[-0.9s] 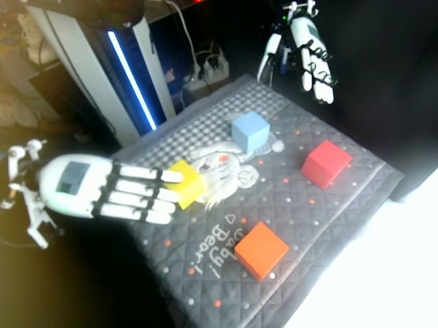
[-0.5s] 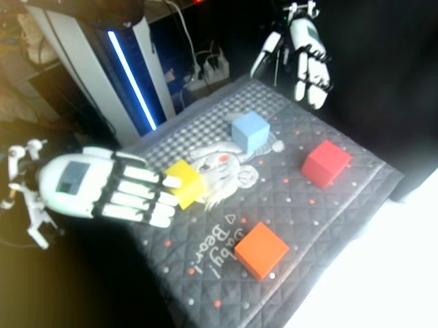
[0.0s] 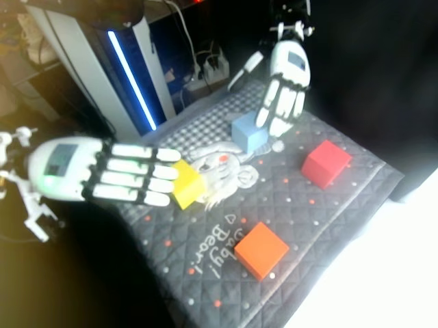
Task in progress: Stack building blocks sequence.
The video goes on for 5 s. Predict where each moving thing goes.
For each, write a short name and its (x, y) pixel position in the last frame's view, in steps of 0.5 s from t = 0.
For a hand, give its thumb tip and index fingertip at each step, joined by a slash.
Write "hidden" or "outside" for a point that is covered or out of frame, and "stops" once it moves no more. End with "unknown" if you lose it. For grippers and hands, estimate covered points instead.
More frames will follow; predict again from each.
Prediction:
light blue cube: (250, 132) (250, 132) (284, 122) (318, 113) (333, 127) (338, 141) (338, 143) stops
left robot hand: (145, 159)/(180, 156) (146, 161)/(181, 161) (146, 162)/(181, 162) (146, 162)/(181, 163) (146, 163)/(181, 165) (146, 164)/(181, 167) (146, 165)/(181, 168) (146, 165)/(181, 169) (146, 165)/(181, 169) (150, 158)/(188, 156) (161, 153)/(200, 142)
right robot hand: (229, 90)/(259, 126) (238, 116)/(249, 151) (268, 106)/(291, 139) (297, 96)/(333, 127) (309, 115)/(350, 145) (313, 132)/(359, 162) (313, 134)/(363, 166) (313, 137)/(367, 169) (303, 135)/(371, 171) (280, 100)/(353, 117) (261, 72)/(333, 71)

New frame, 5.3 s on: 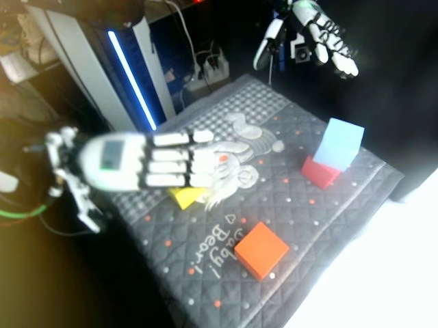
yellow cube: (184, 184) (184, 184) (184, 184) (188, 185) (236, 205) (268, 233) (270, 244) stops
left robot hand: (172, 153)/(212, 137) (174, 172)/(219, 161) (171, 176)/(202, 177) (172, 176)/(207, 174) (216, 193)/(270, 198) (247, 219)/(312, 244) (247, 229)/(313, 259) (246, 229)/(315, 256) (245, 229)/(318, 253) (216, 204)/(283, 221) (168, 163)/(221, 169)
right robot hand: (256, 68)/(324, 61) (256, 74)/(320, 70) (253, 72)/(319, 74) (253, 72)/(318, 74) (254, 74)/(321, 78) (253, 75)/(318, 81) (252, 76)/(317, 82) (252, 77)/(317, 83) (252, 77)/(316, 83) (251, 74)/(319, 78) (248, 68)/(324, 70)

